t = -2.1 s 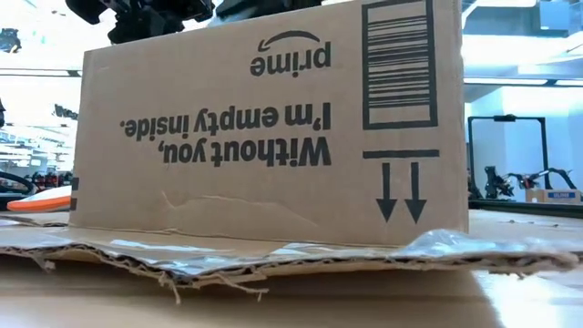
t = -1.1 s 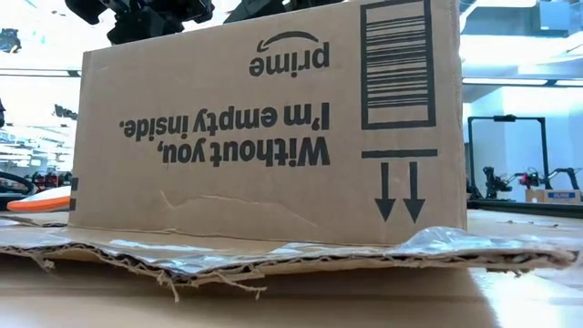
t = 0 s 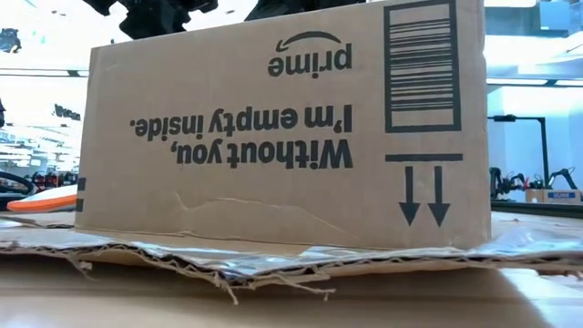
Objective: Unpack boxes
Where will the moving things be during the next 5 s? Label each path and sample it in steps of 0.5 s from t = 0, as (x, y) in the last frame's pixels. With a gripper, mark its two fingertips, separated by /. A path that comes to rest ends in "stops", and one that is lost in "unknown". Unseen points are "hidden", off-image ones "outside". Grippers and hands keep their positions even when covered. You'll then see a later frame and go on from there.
brown cardboard Prime box: (283, 139) (290, 140) (286, 141) (276, 142) (277, 144) (275, 111) (284, 108) (273, 128) (249, 143) (242, 146) (225, 149)
silver utility knife: hidden hidden hidden (355, 38) (380, 30) hidden hidden hidden (467, 25) (462, 113) (455, 126)
white and orange padded mailer: (102, 196) (102, 196) (102, 196) (102, 196) (102, 196) (102, 196) (102, 196) (103, 196) (104, 196) (107, 196) (120, 196)
left gripper: (177, 87)/(186, 84) (180, 92)/(189, 89) (178, 98)/(187, 94) (172, 98)/(181, 95) (172, 98)/(181, 95) (172, 100)/(181, 96) (175, 99)/(184, 95) (194, 75)/(201, 72) (211, 53)/(218, 51) (193, 90)/(204, 88) (183, 94)/(195, 92)
right gripper: (243, 60)/(252, 62) (252, 63)/(261, 65) (275, 63)/(284, 65) (324, 40)/(334, 40) (372, 26)/(381, 26) outside (314, 41)/(324, 43) outside outside (456, 100)/(466, 104) (446, 115)/(455, 118)

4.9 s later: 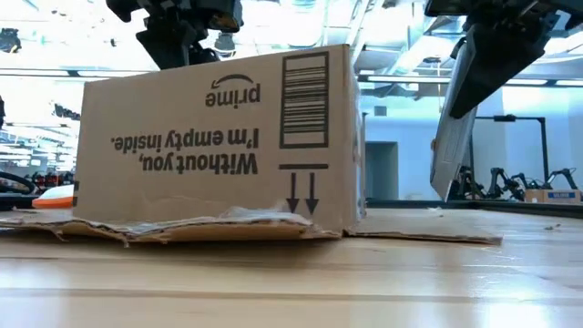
silver utility knife: (456, 121) (460, 135) (483, 131) (532, 236) (515, 239) (505, 241) (499, 237) (492, 221) hidden hidden hidden
left gripper: (183, 95)/(195, 92) (187, 87)/(198, 84) (200, 65)/(206, 63) (208, 37)/(213, 35) (197, 33)/(204, 31) (192, 33)/(199, 31) (186, 34)/(194, 32) (192, 27)/(200, 26) outside outside outside
right gripper: (449, 115)/(458, 118) (454, 103)/(465, 107) (506, 71)/(516, 75) outside outside outside (553, 235)/(578, 249) (550, 219)/(578, 235) outside outside outside

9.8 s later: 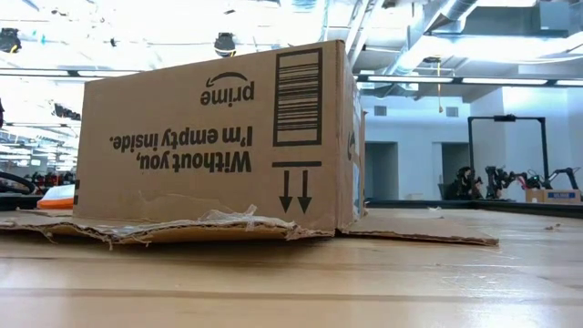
silver utility knife: hidden hidden (434, 3) (435, 34) (434, 59) (425, 59) (426, 60) (426, 61) (420, 66) (421, 68) (417, 55)
left gripper: outside outside (273, 2)/(278, 0) (273, 13)/(278, 10) (273, 22)/(278, 17) (273, 21)/(278, 16) (271, 23)/(276, 18) (270, 25)/(275, 19) outside (269, 60)/(276, 54) (281, 76)/(289, 69)
right gripper: outside outside outside outside (446, 49)/(451, 65) (428, 54)/(435, 69) (430, 55)/(436, 71) (433, 56)/(438, 72) (427, 63)/(433, 80) (428, 66)/(433, 83) (446, 52)/(442, 71)

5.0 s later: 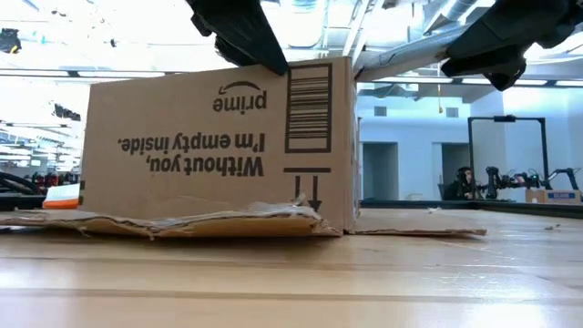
silver utility knife: (417, 55) (424, 71) (428, 79) (430, 85) (430, 85) (437, 73) (435, 77) (433, 77) (430, 79) (428, 86) (432, 88)
left gripper: (281, 76)/(289, 69) (275, 73)/(282, 67) (275, 72)/(282, 66) (276, 70)/(284, 64) (281, 65)/(289, 59) (286, 68)/(293, 62) (279, 58)/(285, 52) (273, 52)/(280, 46) (272, 50)/(278, 44) (272, 56)/(279, 50) (283, 63)/(291, 56)
right gripper: (446, 52)/(442, 71) (436, 77)/(439, 90) (443, 90)/(447, 101) (448, 101)/(452, 111) (450, 113)/(457, 121) (463, 103)/(471, 112) (461, 101)/(469, 110) (458, 99)/(467, 107) (453, 103)/(461, 111) (447, 114)/(455, 121) (451, 118)/(461, 125)

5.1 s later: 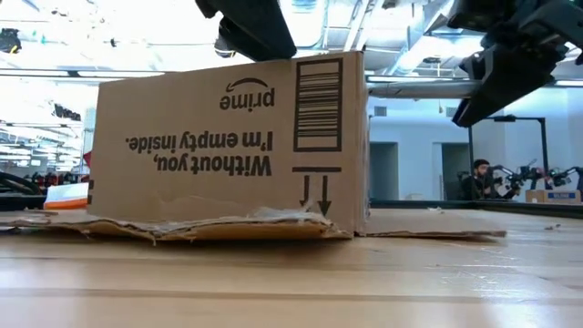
brown cardboard Prime box: (233, 152) (240, 155) (240, 155) (240, 155) (240, 155) (246, 155) (254, 155) (261, 156) (262, 156) (262, 155) (291, 156)
silver utility knife: (435, 89) (448, 80) (454, 69) (488, 145) (522, 221) (533, 236) (537, 237) (541, 238) stops
white and orange padded mailer: (127, 195) (127, 195) (127, 195) (127, 195) (127, 195) (123, 195) (118, 194) (114, 194) (113, 194) (105, 194) (105, 194)
left gripper: (287, 60)/(296, 52) (307, 74)/(315, 68) (298, 53)/(304, 48) (279, 43)/(285, 39) (260, 33)/(266, 29) (242, 32)/(249, 28) (225, 33)/(232, 28) (208, 34)/(215, 29) (160, 76)/(165, 72) (159, 112)/(167, 108) (176, 94)/(184, 90)
right gripper: (453, 120)/(464, 127) (485, 138)/(496, 147) (499, 117)/(512, 123) outside outside outside outside (358, 70)/(373, 95) (335, 88)/(357, 117) (326, 122)/(348, 143) (368, 109)/(385, 130)

